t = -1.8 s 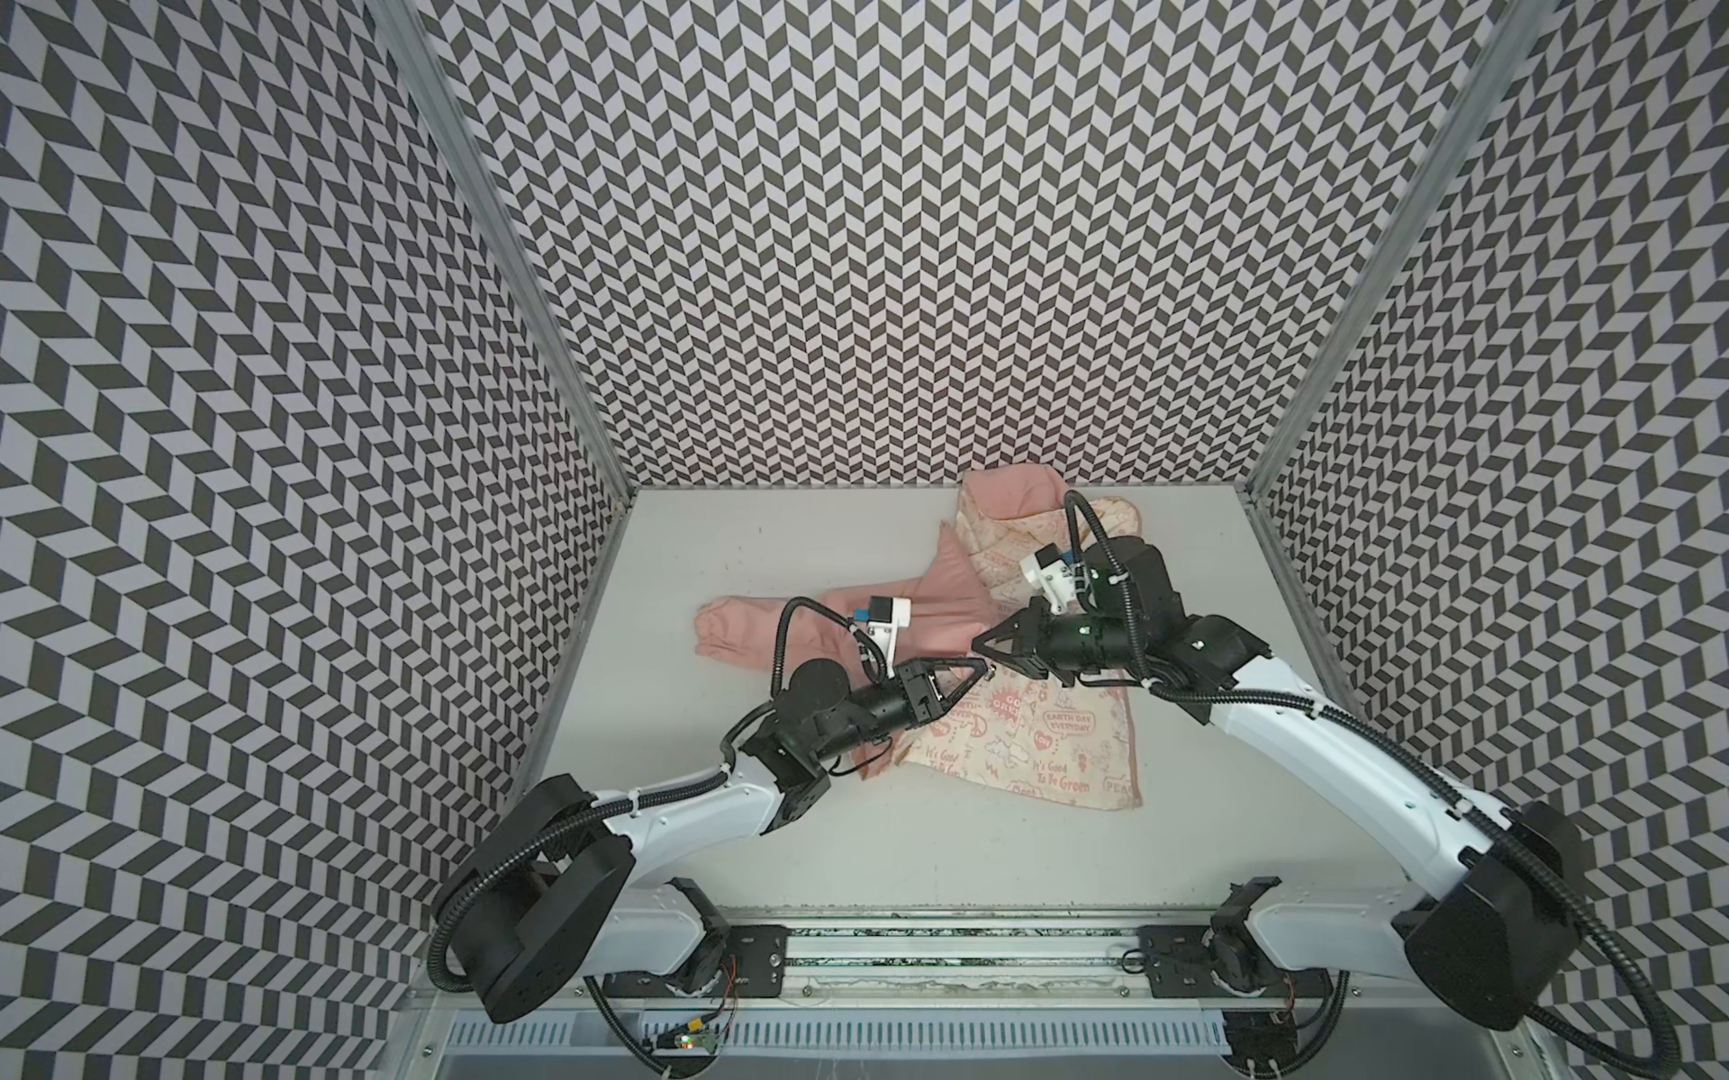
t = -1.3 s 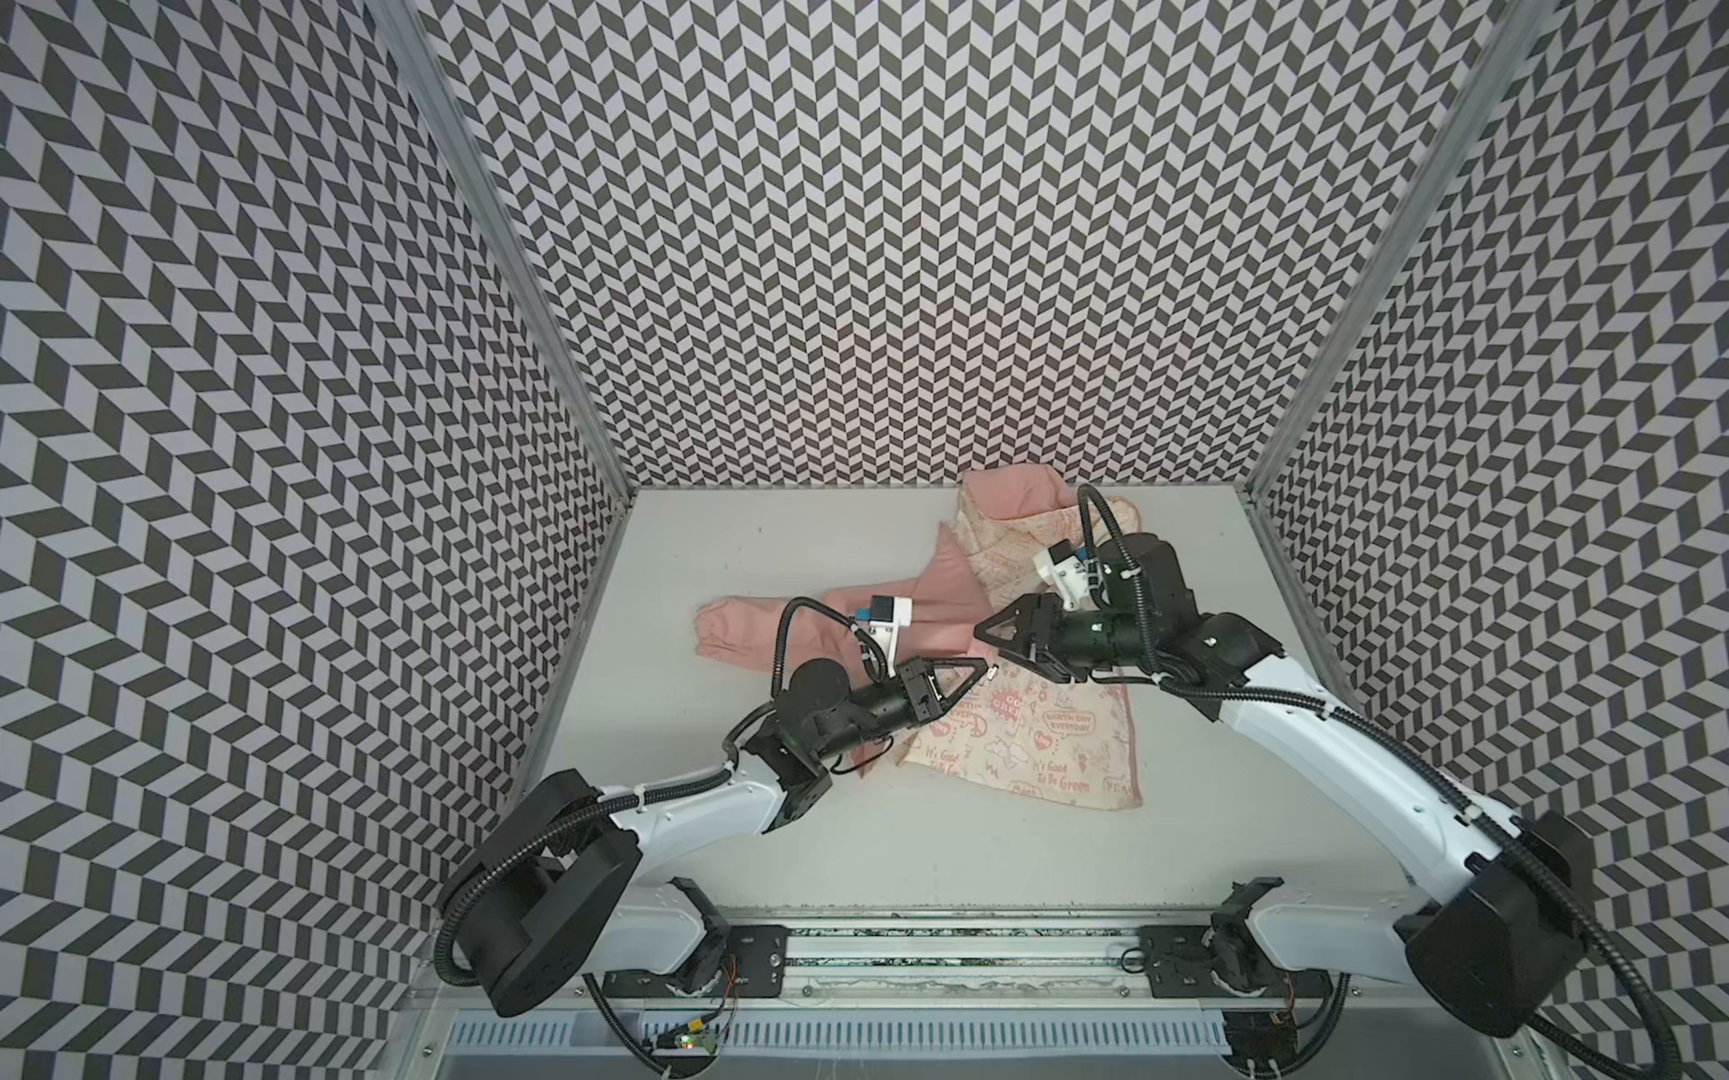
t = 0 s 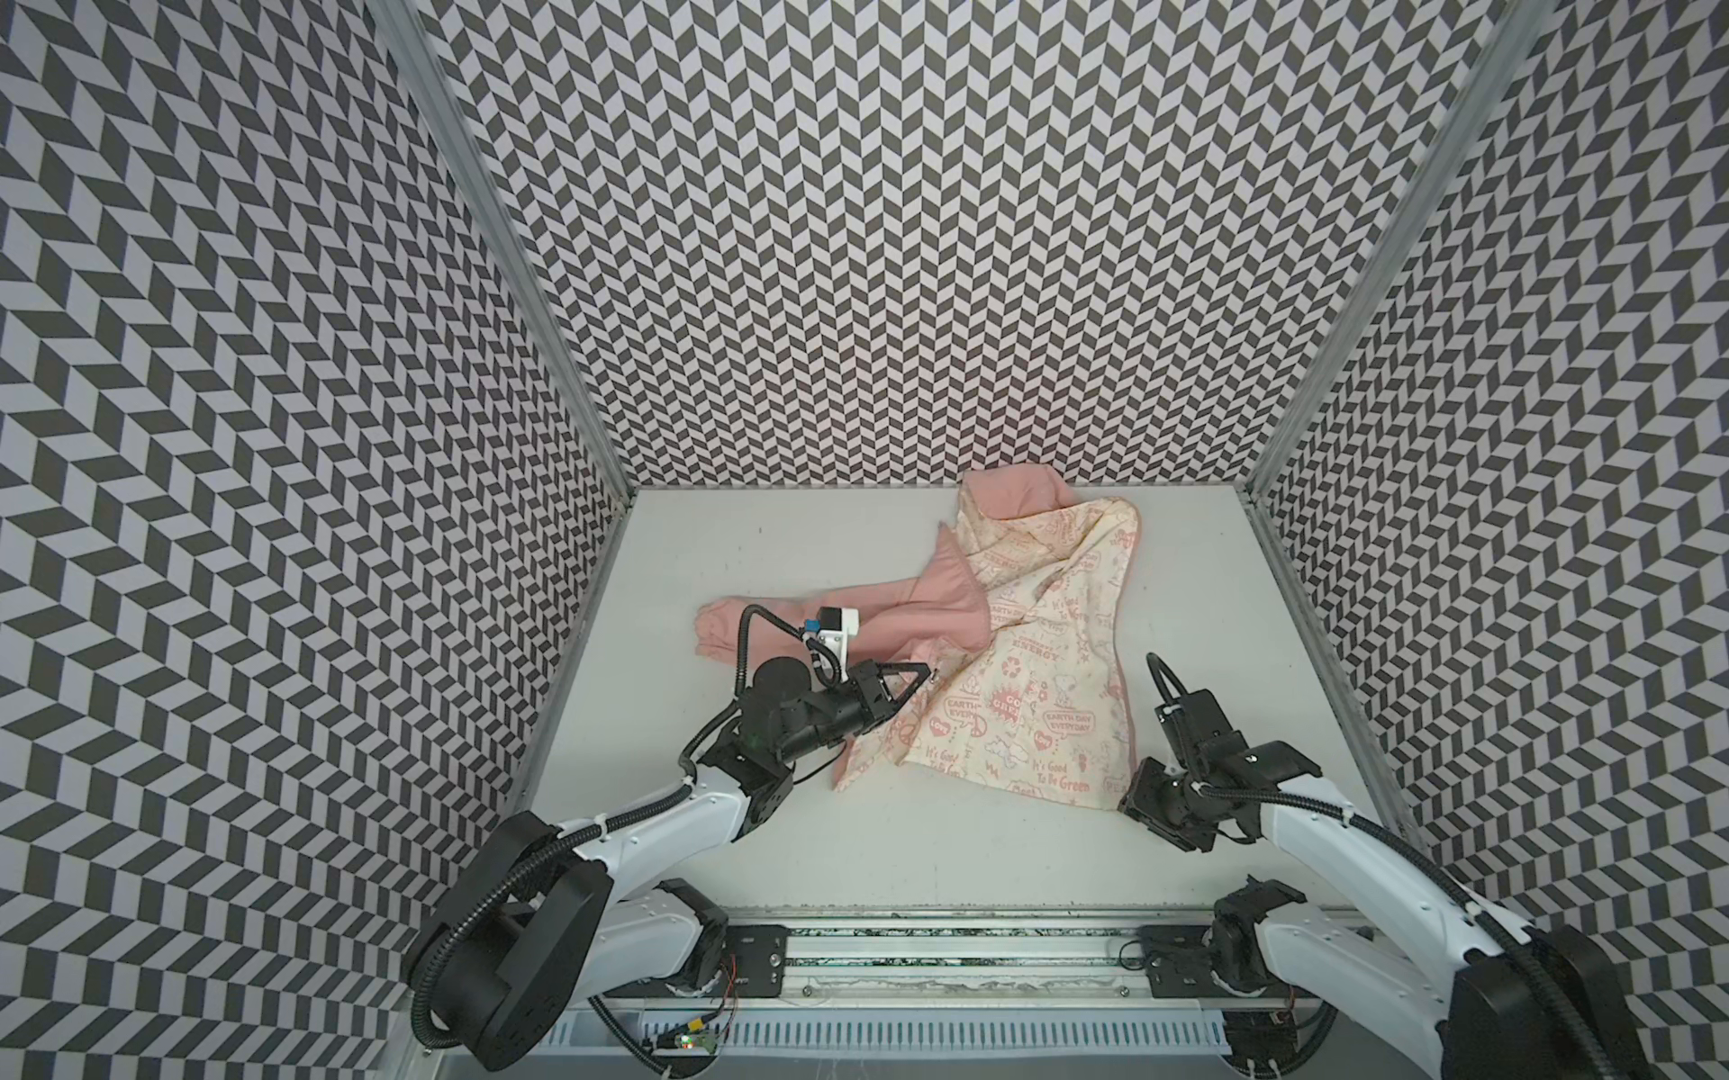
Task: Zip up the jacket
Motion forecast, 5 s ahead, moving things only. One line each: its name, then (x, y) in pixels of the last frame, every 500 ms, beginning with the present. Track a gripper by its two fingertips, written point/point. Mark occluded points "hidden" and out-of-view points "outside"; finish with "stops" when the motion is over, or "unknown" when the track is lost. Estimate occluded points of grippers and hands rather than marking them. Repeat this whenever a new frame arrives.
robot's left gripper: (928, 670)/(928, 670) (930, 673)/(930, 673) (924, 674)/(925, 674) (858, 698)/(858, 698) (838, 726)/(838, 725) (848, 717)/(848, 717) (851, 711)/(852, 711) (862, 709)/(862, 709) (933, 733)/(934, 733) stops
robot's right gripper: (1116, 802)/(1142, 819) (1106, 778)/(1124, 793) (1120, 755)/(1120, 755) (961, 706)/(961, 706) (939, 760)/(972, 747) (972, 738)/(1029, 736) (1011, 743)/(1052, 762) (1021, 737)/(1023, 738) (1122, 685)/(1122, 685) (1107, 730)/(1150, 744) (1078, 778)/(1111, 794)

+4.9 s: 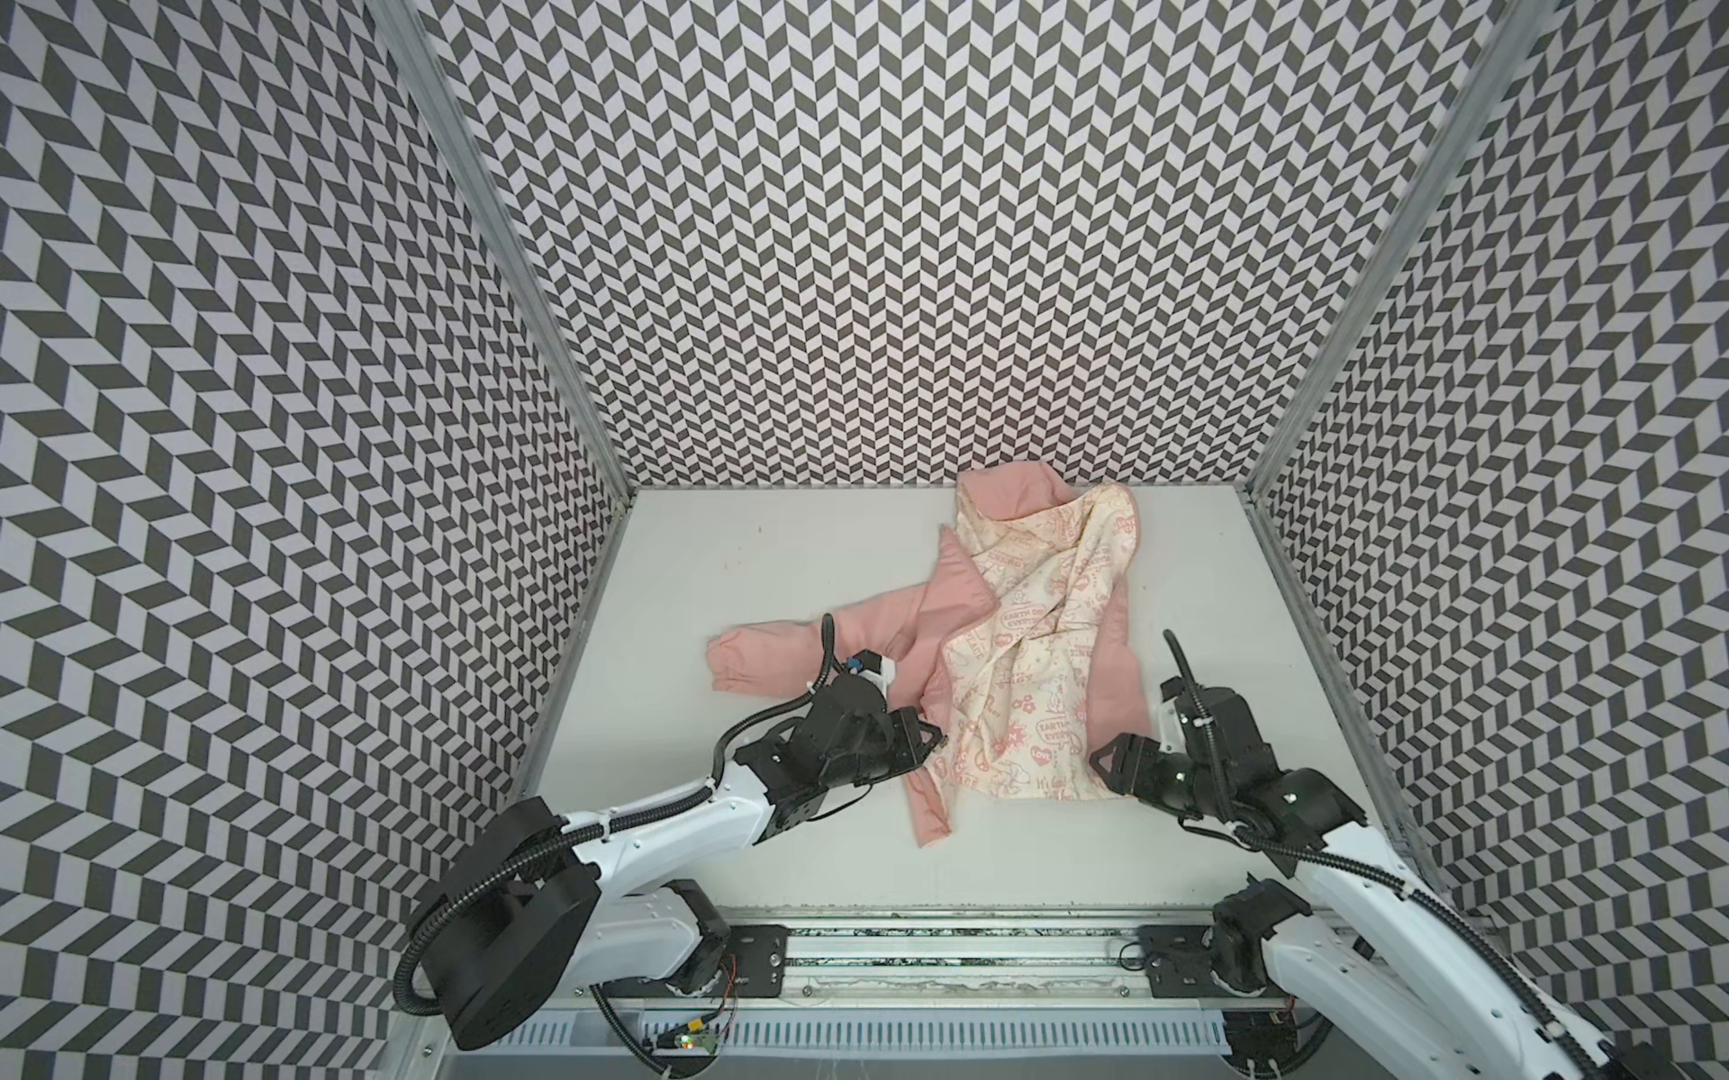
robot's right gripper: (1089, 758)/(1123, 772) (1064, 750)/(1109, 770) (1054, 741)/(1099, 764) (1059, 773)/(1085, 796) (1073, 758)/(1092, 781) (1085, 767)/(1102, 791) (1098, 758)/(1109, 777) (1094, 748)/(1103, 764) (1096, 752)/(1102, 762) (1094, 747)/(1099, 754) (1095, 746)/(1097, 748)

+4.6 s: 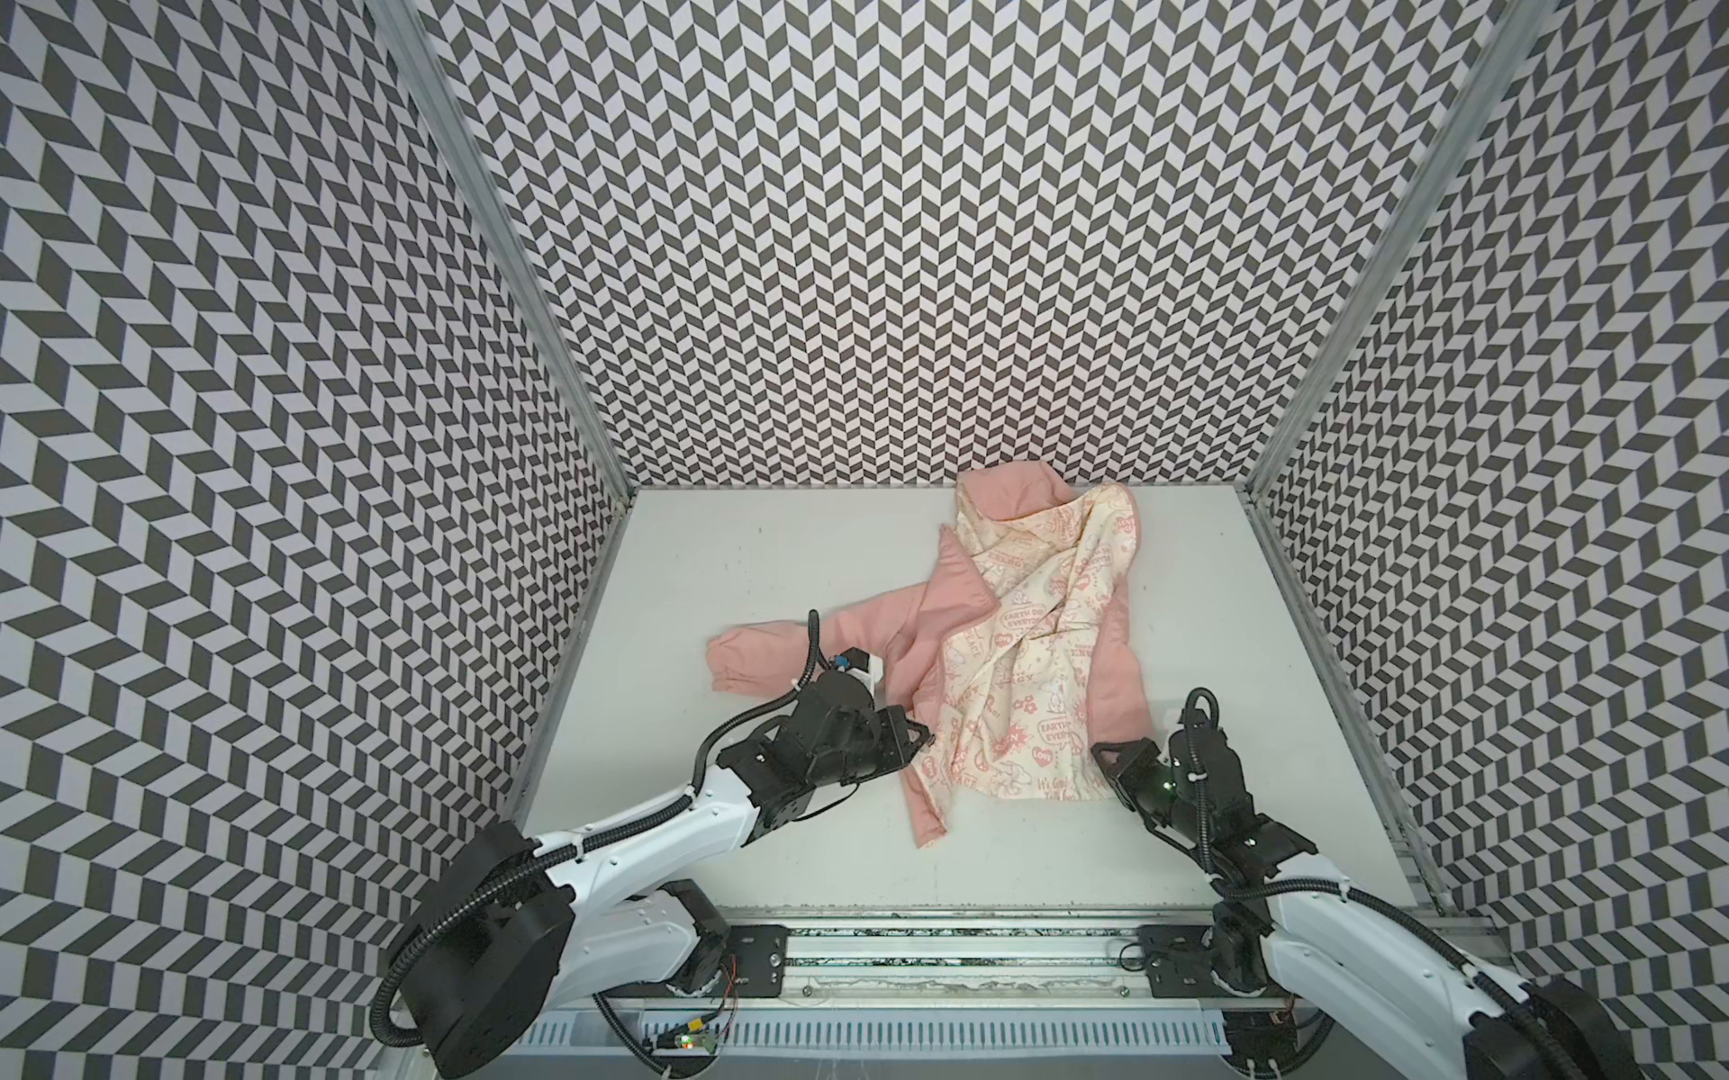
robot's left gripper: (926, 733)/(926, 732) (926, 732)/(926, 732) (927, 731)/(927, 731) (931, 731)/(931, 731) (934, 731)/(934, 731) (934, 732)/(934, 732) (929, 729)/(929, 729) (853, 741)/(853, 741) stops
robot's right gripper: (1094, 745)/(1098, 751) (1096, 747)/(1097, 748) (1091, 735)/(1104, 755) (1104, 746)/(1115, 767) (1112, 758)/(1120, 770) (1099, 757)/(1101, 760) (1044, 671)/(1044, 671) (940, 743)/(940, 743) (919, 745)/(919, 745) (922, 751)/(931, 755) (935, 753)/(936, 754)

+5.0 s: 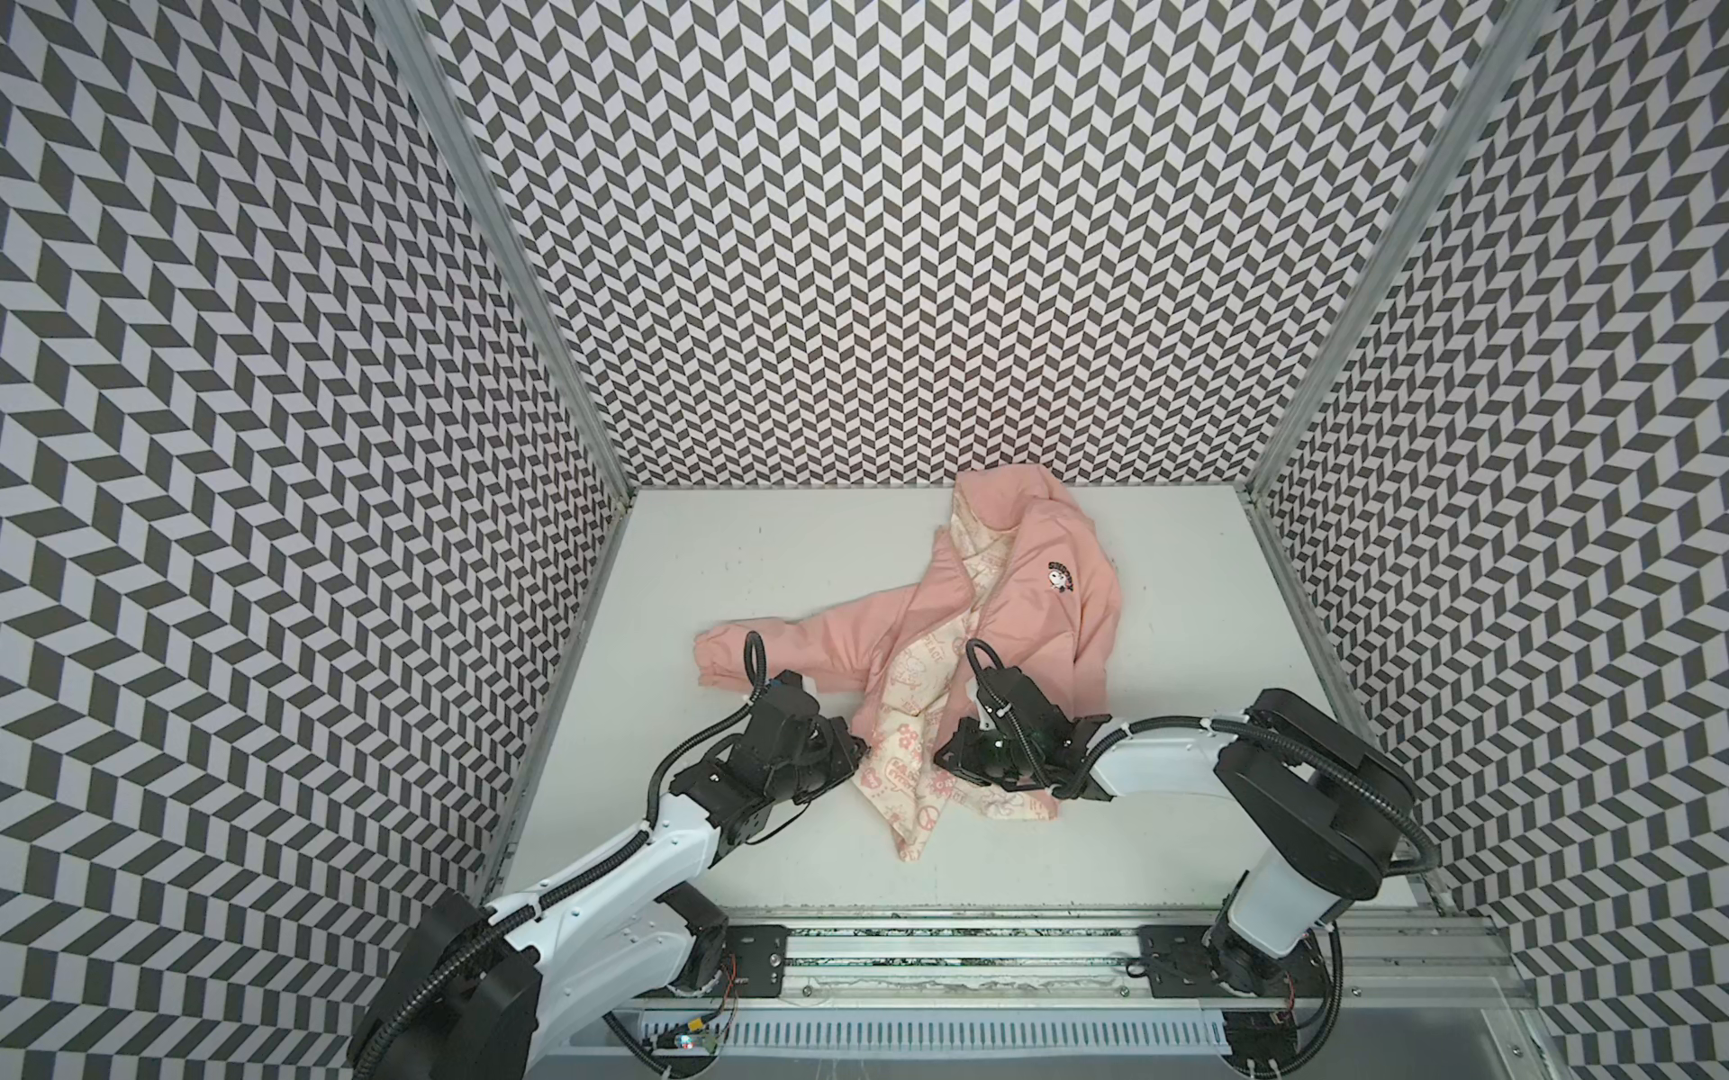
robot's left gripper: (863, 746)/(863, 746) (882, 717)/(883, 717) (902, 638)/(903, 638) (910, 626)/(910, 626) (916, 632)/(916, 632) (951, 596)/(951, 596) (945, 564)/(945, 564) stops
robot's right gripper: (934, 753)/(936, 754) (950, 713)/(950, 713) (1034, 657)/(1034, 657) (1074, 651)/(1074, 651) (1022, 628)/(1022, 628) (999, 594)/(999, 594) (1004, 578)/(1004, 578) (997, 572)/(997, 572) stops

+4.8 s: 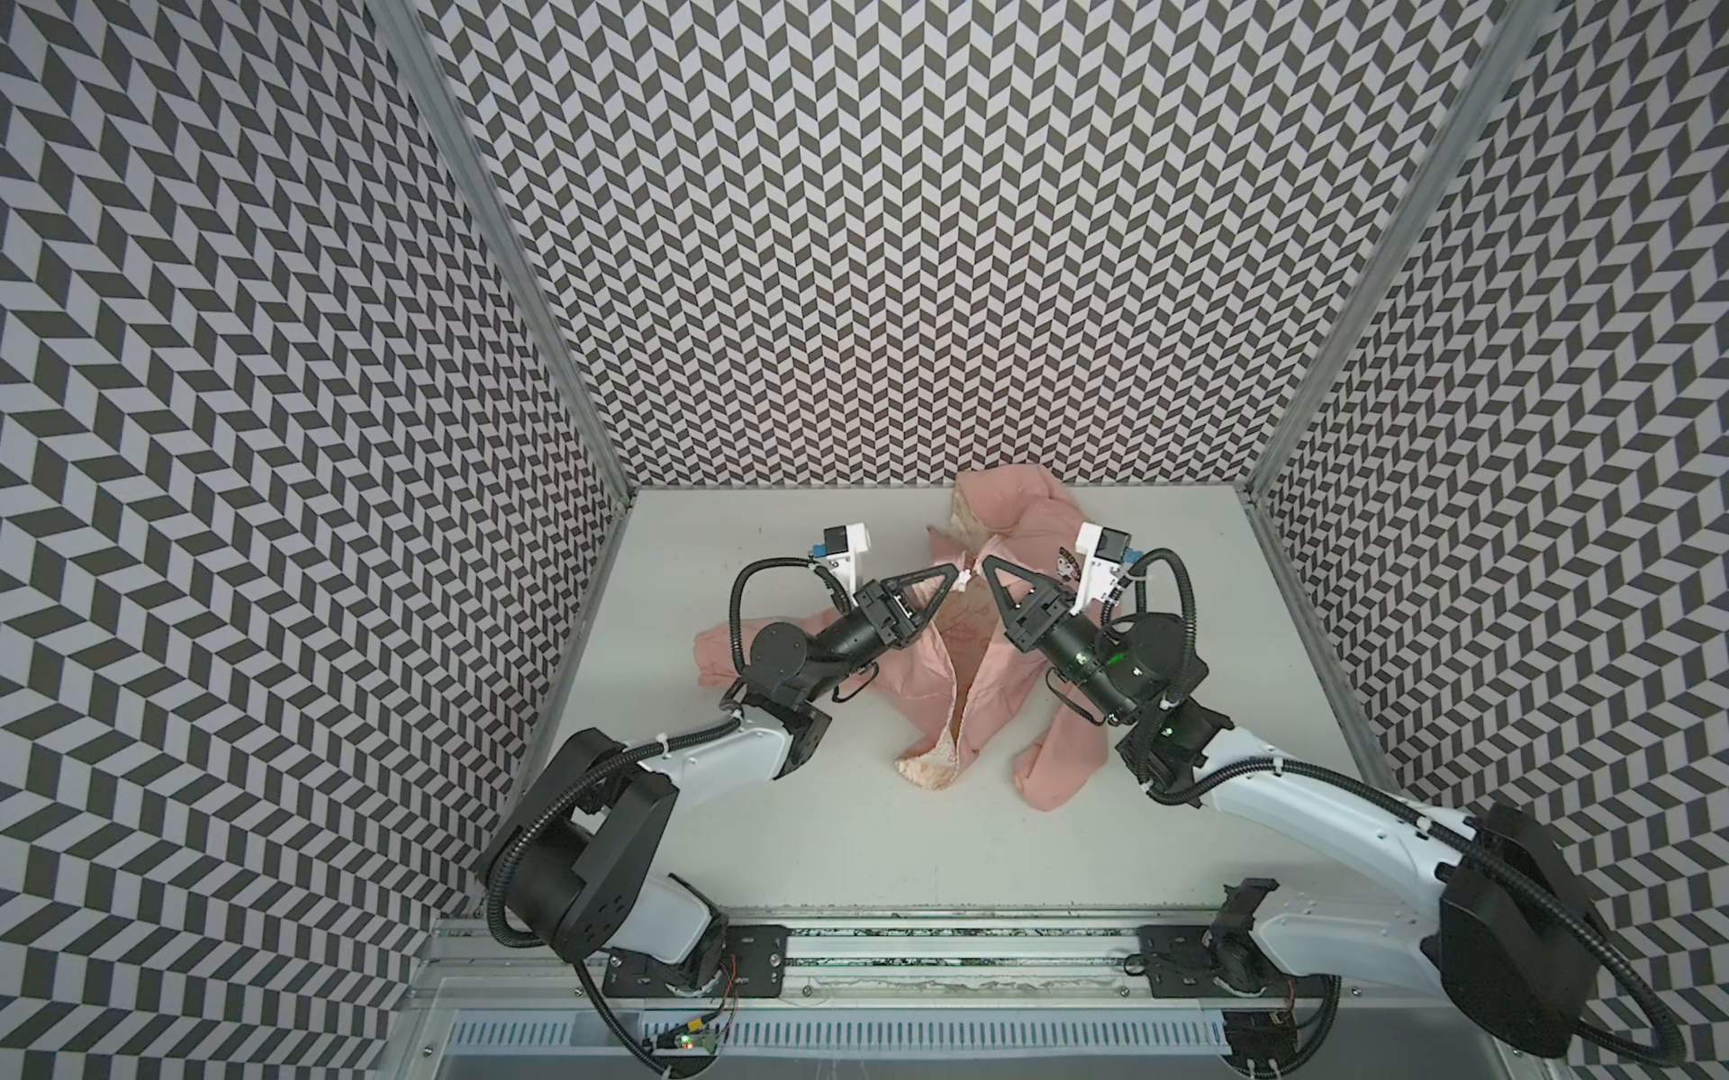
robot's right gripper: (991, 566)/(991, 566) (989, 565)/(989, 565) (992, 563)/(992, 563) (993, 565)/(993, 565) (990, 568)/(990, 568) (986, 571)/(986, 571) (986, 577)/(986, 577) (982, 582)/(982, 582) (986, 593)/(986, 593) stops

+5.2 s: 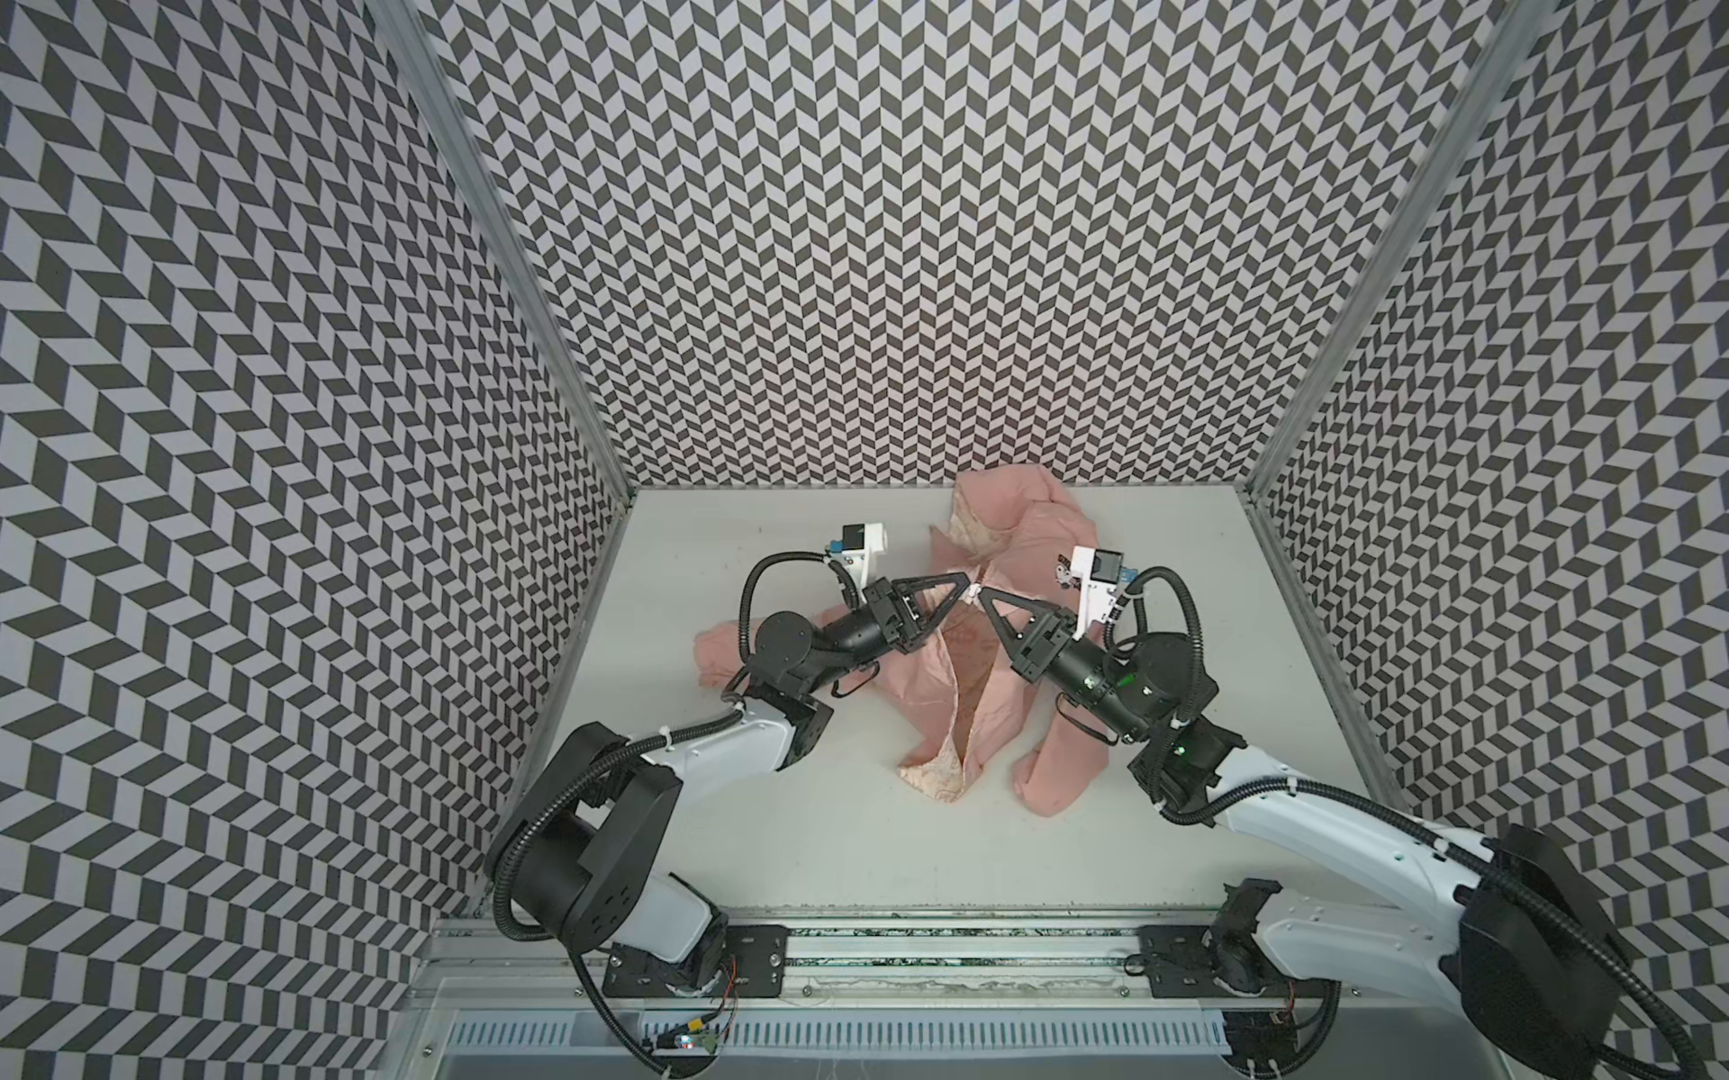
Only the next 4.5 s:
robot's right gripper: (984, 600)/(984, 600) (980, 603)/(980, 603) (986, 615)/(986, 615) (993, 618)/(993, 618) (988, 614)/(988, 614) (990, 610)/(990, 610) (991, 608)/(991, 608) (979, 600)/(979, 600) (986, 606)/(986, 606) (959, 690)/(977, 677)

